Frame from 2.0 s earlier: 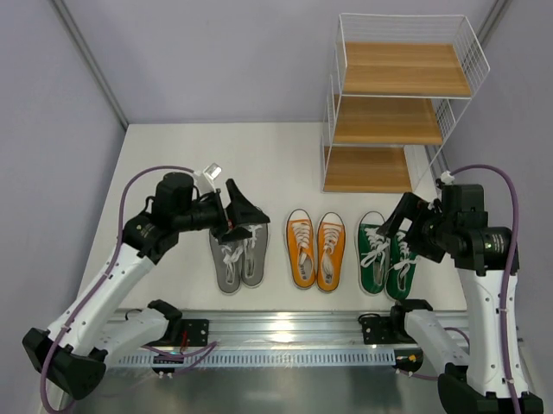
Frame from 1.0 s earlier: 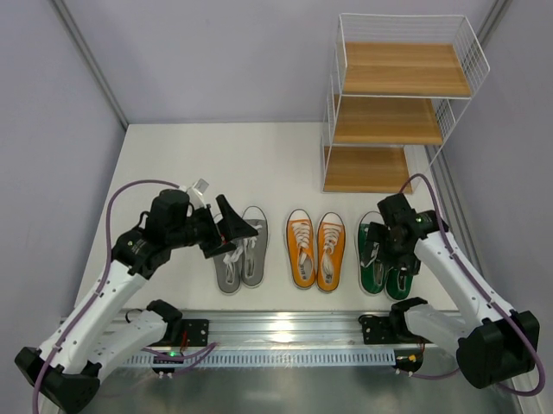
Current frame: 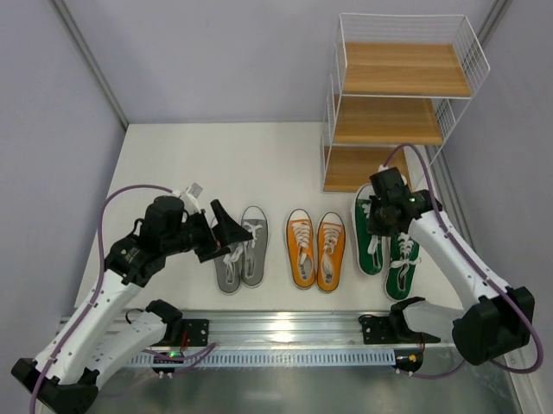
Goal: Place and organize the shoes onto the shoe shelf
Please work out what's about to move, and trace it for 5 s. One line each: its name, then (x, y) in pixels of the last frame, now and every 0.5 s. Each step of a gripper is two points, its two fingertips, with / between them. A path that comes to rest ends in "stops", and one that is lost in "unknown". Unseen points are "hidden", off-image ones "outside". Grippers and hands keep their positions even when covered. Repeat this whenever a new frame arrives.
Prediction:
green sneaker: (368, 229) (384, 178) (392, 126) (389, 78) (395, 48) (396, 45) (398, 45) (392, 51) (383, 69) stops
robot's right gripper: (373, 233)/(374, 234) (377, 213)/(378, 213) (397, 134)/(399, 134) (383, 93)/(384, 93) (398, 55)/(400, 56) (399, 53)/(401, 54) (398, 55)/(400, 56) (394, 59)/(396, 60) (382, 43)/(422, 54) (456, 70)/(503, 91) (401, 214)/(434, 234)

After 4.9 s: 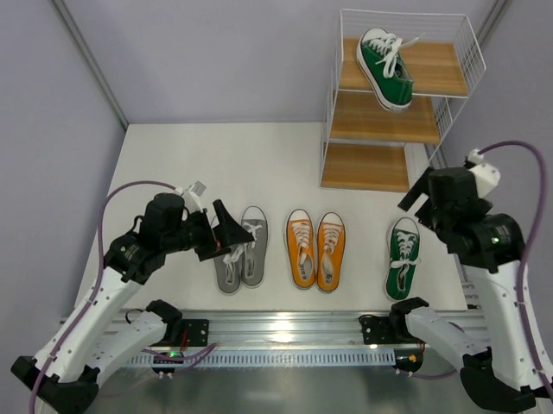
green sneaker: (402, 259) (402, 259) (403, 258) (420, 232) (465, 152) (454, 85) (450, 51) (450, 46) (439, 54) (433, 58) (434, 58)
robot's left gripper: (231, 250)/(252, 238) (230, 261)/(249, 252) (226, 263)/(245, 254) (226, 262)/(247, 252) (234, 240)/(255, 230) (248, 171)/(264, 166) (263, 144)/(273, 140) (261, 147)/(271, 143) (258, 150)/(269, 146) (268, 119)/(278, 115) (268, 132)/(277, 129)
robot's right gripper: (410, 199)/(444, 220) (386, 258)/(417, 274) (397, 262)/(399, 263) (411, 237)/(412, 237) (462, 155)/(463, 155) (431, 88)/(433, 89) (447, 57)/(449, 57) (442, 55)/(443, 56) (424, 52)/(450, 60) (460, 45)/(490, 58) (431, 86)/(451, 93)

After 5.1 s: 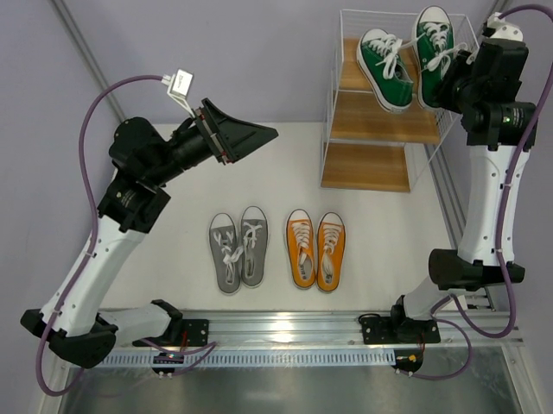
green sneaker: (434, 58) (433, 66) (432, 72) stops
robot's left gripper: (265, 133)/(275, 131) (264, 135)/(274, 133) (264, 135)/(274, 133) (310, 48)/(311, 48) (378, 91)/(378, 91) (373, 89)/(373, 89) (356, 76)/(356, 76) (301, 113)/(301, 113) (255, 143)/(255, 143) (206, 154)/(206, 154) (205, 159)/(205, 159)
robot's right gripper: (435, 89)/(445, 92) (441, 93)/(442, 93) (433, 79)/(456, 87) (471, 54)/(488, 62) (485, 86)/(485, 86) (479, 94)/(479, 94) (473, 88)/(473, 88) (408, 48)/(430, 54) (374, 60)/(398, 63) (383, 54)/(409, 57) (379, 58)/(403, 61)

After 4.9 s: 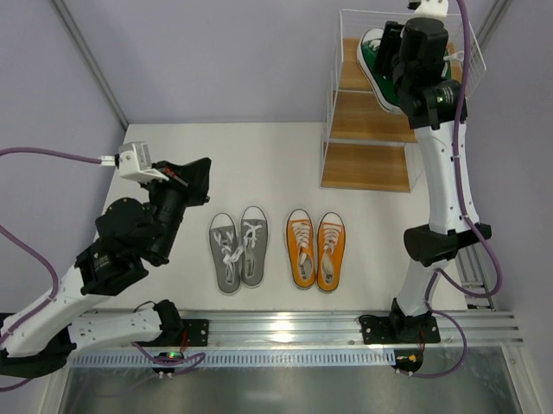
green sneaker: (385, 70) (385, 68) (392, 67) stops
orange sneaker: (330, 252) (330, 252) (330, 252) (330, 252) (330, 252) (330, 252) (330, 252) (330, 252) (330, 252) (333, 254) (345, 260)
robot's left gripper: (206, 158)/(206, 158) (200, 162)/(200, 162) (199, 162)/(199, 162) (200, 163)/(200, 163) (200, 163)/(200, 163) (201, 163)/(208, 162) (200, 176)/(230, 177) (203, 198)/(232, 197) (192, 206)/(220, 204) (193, 214)/(221, 210) (189, 217)/(214, 215)
robot's right gripper: (382, 54)/(407, 57) (391, 60)/(393, 61) (402, 58)/(405, 59) (401, 55)/(409, 57) (390, 39)/(416, 47) (445, 49)/(475, 61) (352, 197)/(377, 197) (326, 243)/(355, 245) (318, 253)/(345, 257) (329, 265)/(336, 265) (353, 267)/(353, 267)

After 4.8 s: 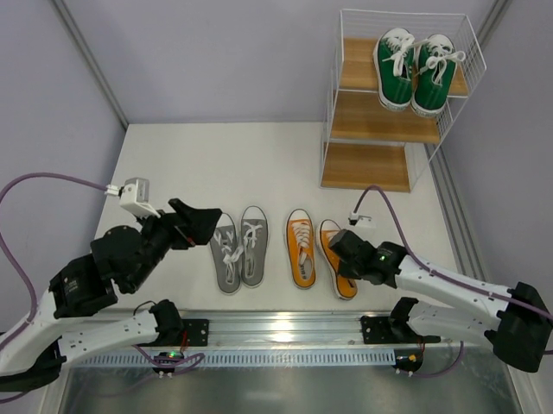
orange sneaker: (338, 260) (360, 260) (374, 263) (368, 266) (342, 253) (326, 249) (326, 249) (326, 248) (332, 246) (365, 231) (348, 242)
orange sneaker: (301, 248) (301, 248) (301, 248) (301, 248) (300, 248) (297, 249) (297, 249) (298, 249) (304, 250) (333, 234) (322, 252)
robot's left gripper: (192, 213)/(219, 210) (179, 227)/(201, 226) (181, 228)/(204, 226) (184, 229)/(206, 227) (179, 232)/(201, 231) (166, 235)/(188, 233) (164, 235)/(185, 233) (159, 236)/(180, 234) (155, 238)/(175, 235) (158, 237)/(178, 235) (167, 236)/(188, 234)
robot's right gripper: (342, 268)/(343, 268) (366, 257)/(366, 257) (371, 264)/(372, 264) (357, 268)/(357, 268) (324, 251)/(324, 251) (307, 256)/(319, 251) (299, 252)/(321, 249) (305, 268)/(319, 267) (314, 262)/(315, 262) (350, 250)/(351, 250) (343, 258)/(344, 257)

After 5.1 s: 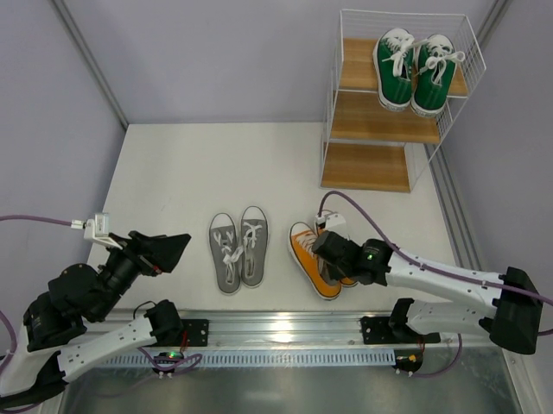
orange sneaker: (338, 248) (314, 238) (314, 237) (314, 237) (313, 236) (334, 240) (378, 204) (419, 169) (413, 159) (408, 145) (406, 129)
orange sneaker: (314, 260) (294, 252) (292, 251) (293, 251) (292, 251) (314, 253) (349, 216) (382, 176) (377, 164) (372, 149) (373, 134)
robot's left gripper: (167, 236)/(188, 234) (164, 238)/(185, 236) (159, 239)/(181, 238) (160, 238)/(183, 236) (161, 238)/(183, 236) (160, 237)/(183, 235) (174, 232)/(198, 230) (186, 226)/(210, 226) (180, 225)/(204, 225) (177, 225)/(201, 224) (172, 227)/(196, 226)
robot's right gripper: (333, 266)/(334, 266) (311, 257)/(312, 257) (302, 249)/(317, 243) (304, 252)/(318, 247) (299, 248)/(304, 247) (326, 250)/(327, 250) (366, 216)/(367, 216) (399, 177)/(400, 177) (391, 167)/(392, 167) (391, 150)/(392, 150) (388, 136)/(389, 136)

